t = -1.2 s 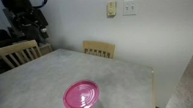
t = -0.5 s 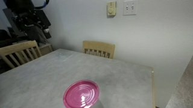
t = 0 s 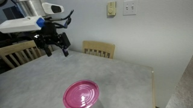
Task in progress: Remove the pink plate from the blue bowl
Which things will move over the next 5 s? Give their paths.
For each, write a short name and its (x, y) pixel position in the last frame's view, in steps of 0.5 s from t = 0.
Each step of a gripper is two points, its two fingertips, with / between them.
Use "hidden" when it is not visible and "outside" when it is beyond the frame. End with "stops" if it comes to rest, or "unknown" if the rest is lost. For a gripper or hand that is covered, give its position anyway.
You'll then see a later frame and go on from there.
pink plate: (81, 94) (81, 94) (81, 94) (81, 94) (81, 94) (81, 94) (80, 96) (80, 96) (80, 84) (80, 68) (74, 64)
black robot gripper: (67, 56)/(49, 56) (71, 68)/(58, 65) (70, 78)/(62, 72) (68, 89)/(65, 81) (69, 91)/(65, 84) (70, 90)/(64, 85) (70, 89)/(67, 87) (70, 88)/(69, 87) (70, 78)/(68, 78) (68, 65)/(66, 65) (63, 60)/(61, 60)

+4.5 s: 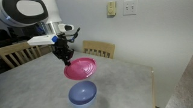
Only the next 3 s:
pink plate: (80, 69) (74, 64) (68, 59) (64, 56) (66, 63) (68, 73) (68, 73)
black robot gripper: (69, 65)/(67, 65) (64, 61)/(62, 60) (59, 56)/(56, 56) (55, 53)/(53, 53) (56, 54)/(52, 53) (58, 50)/(50, 50) (59, 45)/(48, 44)

